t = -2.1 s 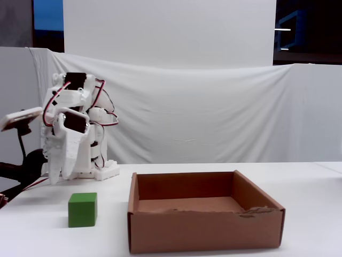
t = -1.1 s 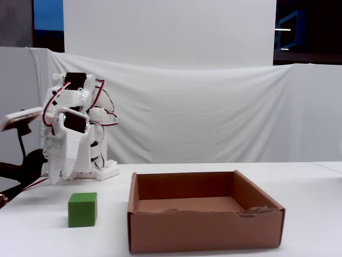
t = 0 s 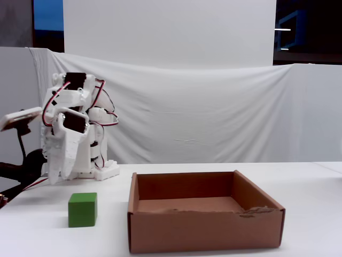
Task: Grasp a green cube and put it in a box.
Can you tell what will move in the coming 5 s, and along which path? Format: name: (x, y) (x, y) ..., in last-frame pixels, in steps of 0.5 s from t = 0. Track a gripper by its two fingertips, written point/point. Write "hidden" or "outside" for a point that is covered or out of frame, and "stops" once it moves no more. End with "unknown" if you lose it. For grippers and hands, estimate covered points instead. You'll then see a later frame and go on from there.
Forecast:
white robot gripper: (53, 184)/(65, 178) (57, 186)/(75, 182) (63, 187)/(91, 184) (68, 185)/(98, 183) (69, 195)/(106, 192) (68, 201)/(114, 195) (63, 199)/(110, 193) (64, 207)/(111, 201) (67, 209)/(112, 203) (68, 210)/(108, 207) (68, 211)/(103, 209)

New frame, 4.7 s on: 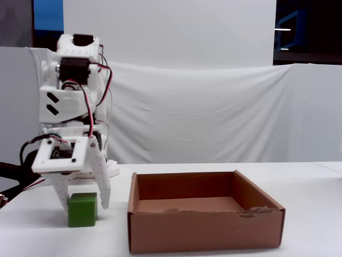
green cube: (83, 210) (82, 210) (82, 208) (87, 197) (102, 176) (129, 165) (162, 165) (172, 177) (173, 187) (172, 193) (170, 195)
white robot gripper: (68, 211)/(105, 208) (68, 211)/(101, 210) (68, 211)/(100, 209) (73, 200)/(104, 197) (88, 177)/(118, 174) (116, 167)/(143, 161) (148, 169)/(173, 156) (158, 180)/(181, 166) (159, 191)/(182, 177) (157, 195)/(181, 183) (149, 189)/(175, 179)

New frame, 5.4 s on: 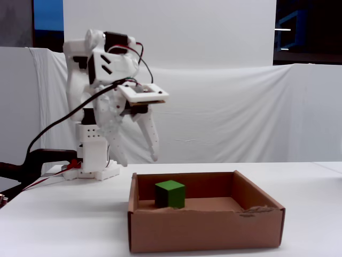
white robot gripper: (125, 166)/(156, 161) (82, 179)/(112, 177) (64, 186)/(91, 184) (60, 186)/(86, 185) (59, 186)/(85, 184) (57, 185)/(83, 183) stops

